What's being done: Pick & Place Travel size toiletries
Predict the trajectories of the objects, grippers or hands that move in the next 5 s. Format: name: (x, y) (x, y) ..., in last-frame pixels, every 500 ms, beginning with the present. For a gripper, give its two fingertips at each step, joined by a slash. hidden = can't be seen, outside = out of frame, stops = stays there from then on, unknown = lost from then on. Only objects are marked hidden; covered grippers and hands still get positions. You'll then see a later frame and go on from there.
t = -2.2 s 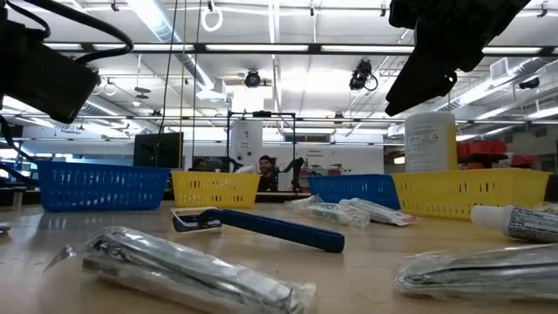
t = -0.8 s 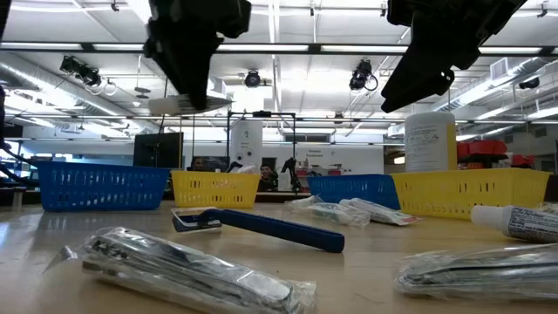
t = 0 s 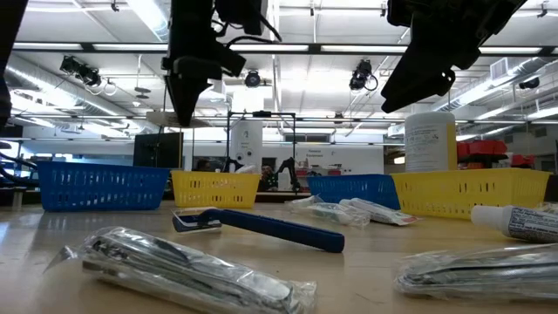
white toothpaste tube: (177, 120) (144, 116) hidden hidden hidden hidden hidden hidden hidden hidden hidden
robot's left gripper: (182, 122)/(184, 125) (144, 117)/(145, 120) (118, 147)/(120, 148) (112, 185)/(115, 187) (141, 162)/(146, 163) (203, 88)/(206, 75) (214, 77)/(214, 59) (223, 73)/(220, 49) (219, 105)/(212, 82) (197, 98)/(180, 75) (196, 102)/(181, 82)
robot's right gripper: (384, 97)/(384, 110) (385, 98)/(385, 110) (384, 97)/(385, 110) (383, 96)/(383, 108) (383, 96)/(383, 108) (382, 93)/(382, 106) (385, 97)/(384, 111) (389, 98)/(387, 114) (413, 110)/(404, 128) (399, 157)/(393, 168) (319, 142)/(329, 153)

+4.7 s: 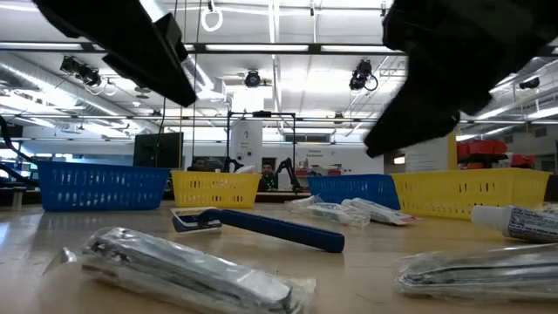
wrapped green toothbrush: (328, 211) (328, 211) (328, 211) (316, 195) (301, 174) (268, 120) (254, 136) (242, 164) (242, 171) stops
robot's left gripper: (193, 102)/(175, 81) (197, 102)/(182, 82) (198, 104)/(185, 85) (200, 105)/(187, 87) (157, 88)/(151, 72) (147, 36)/(145, 16) (160, 35)/(160, 18) (158, 36)/(159, 20) (159, 36)/(161, 18) (160, 35)/(162, 19) (152, 43)/(153, 26)
robot's right gripper: (364, 144)/(367, 154) (312, 163)/(324, 167) (313, 175)/(325, 180) (319, 220)/(330, 220) (311, 196)/(312, 196) (264, 107)/(264, 107) (267, 146)/(266, 145) (249, 158)/(248, 155) (247, 160)/(245, 144) (305, 147)/(302, 131) (409, 96)/(401, 100)

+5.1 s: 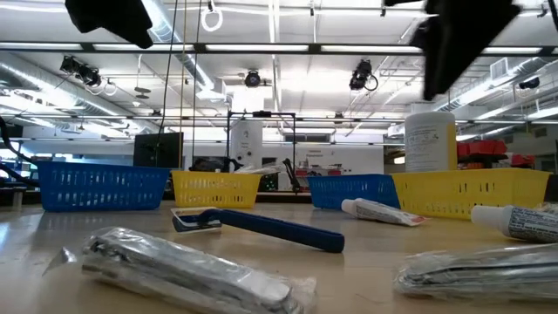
blue disposable razor: (259, 228) (259, 228) (259, 228) (262, 227) (275, 199) (294, 135) (342, 119) (369, 154) hidden hidden hidden
robot's left gripper: (151, 45)/(151, 27) (154, 41)/(150, 21) (132, 29)/(121, 5) (129, 27)/(116, 3) (126, 28)/(113, 3) (126, 28)/(114, 3) (134, 28)/(124, 4) (143, 24)/(135, 1) (174, 33)/(177, 15) (183, 55)/(190, 38) (185, 55)/(193, 39)
robot's right gripper: (439, 94)/(428, 100) (527, 69)/(490, 99) (385, 63)/(369, 102) (271, 192)/(279, 197) (290, 244)/(291, 238) (285, 167)/(285, 167) (348, 100)/(349, 100) (373, 161)/(375, 161) (371, 181)/(372, 181) (366, 177)/(371, 178) (364, 152)/(367, 155)

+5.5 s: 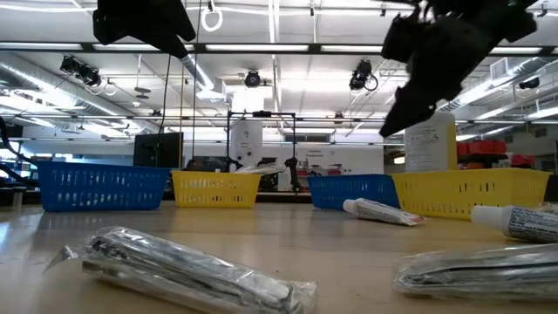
white toothpaste tube: (526, 223) (522, 223) (505, 210) (433, 141) (360, 73) (330, 68) (326, 85) (320, 87) (315, 90) (267, 91) (169, 108)
robot's left gripper: (186, 55)/(193, 39) (190, 53)/(198, 38) (189, 54)/(196, 39) (189, 54)/(196, 38) (226, 19)/outside (273, 34)/(287, 13) (290, 66)/(304, 47) (293, 71)/(307, 52) (298, 69)/(305, 60) (268, 79)/(273, 71) (154, 85)/(160, 83)
robot's right gripper: (388, 123)/(382, 135) outside/(531, 195) outside/(535, 251) (511, 216)/(501, 220) (340, 40)/(337, 44) (322, 64)/(321, 67) (324, 87)/(323, 90) (316, 86)/(315, 89) (314, 89)/(314, 92) (320, 96)/(319, 103) (335, 117)/(333, 125)

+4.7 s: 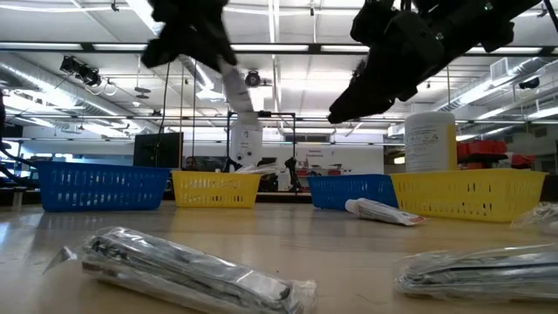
white toothpaste tube: (236, 91) (124, 120) (90, 149) hidden hidden hidden hidden hidden hidden hidden hidden
wrapped blue toothbrush: hidden hidden hidden hidden hidden hidden hidden hidden (3, 215) (10, 196) (104, 100)
robot's left gripper: (229, 72)/(235, 66) (129, 91)/(135, 90) (86, 129)/(93, 130) (102, 150)/(115, 151) (161, 141)/(177, 138) (204, 103)/(215, 81) (68, 115)/(82, 85) outside outside outside (130, 95)/(131, 94)
robot's right gripper: (331, 112)/(329, 120) (334, 117)/(332, 125) (333, 115)/(331, 123) (333, 115)/(331, 123) (336, 116)/(333, 126) (353, 127)/(347, 137) stops

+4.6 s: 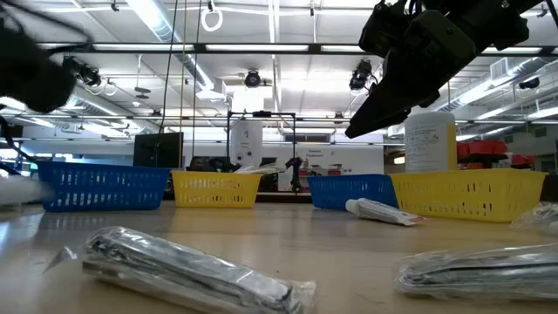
wrapped blue toothbrush: (12, 191) (126, 77) (247, 94) (230, 150) (221, 166) (219, 168) stops
robot's left gripper: outside (171, 76)/(172, 75) (257, 90)/(257, 90) (244, 144)/(244, 145) (226, 171)/(227, 173) (219, 168)/(221, 174) (210, 154)/(215, 160) (224, 103)/(229, 101) (228, 51)/(230, 33) outside outside
robot's right gripper: (353, 126)/(348, 135) (350, 122)/(346, 132) (345, 116)/(341, 126) (346, 118)/(343, 128) (359, 137)/(355, 145) (379, 150)/(371, 157) (461, 165)/(444, 172) (466, 165)/(448, 173) (457, 156)/(440, 166) (508, 155)/(482, 171) (556, 147)/(518, 166)

